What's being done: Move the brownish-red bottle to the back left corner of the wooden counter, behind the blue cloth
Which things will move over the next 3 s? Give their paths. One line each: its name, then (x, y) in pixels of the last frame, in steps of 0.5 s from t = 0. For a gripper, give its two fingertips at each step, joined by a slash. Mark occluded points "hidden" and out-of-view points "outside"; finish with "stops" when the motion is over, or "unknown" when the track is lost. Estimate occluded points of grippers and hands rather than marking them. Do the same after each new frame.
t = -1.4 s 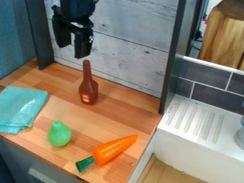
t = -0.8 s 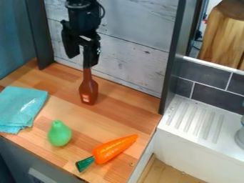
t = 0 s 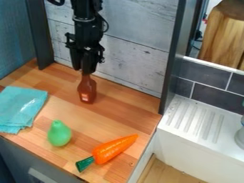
brownish-red bottle: (87, 82) (85, 66) (50, 47) (39, 58) (38, 59) (37, 61) (35, 63)
black robot gripper: (79, 69)/(88, 73) (75, 52)/(84, 55) (42, 34)/(51, 36) (32, 45)/(40, 48) (31, 48)/(37, 51) (30, 50)/(36, 53) (26, 46)/(38, 51)

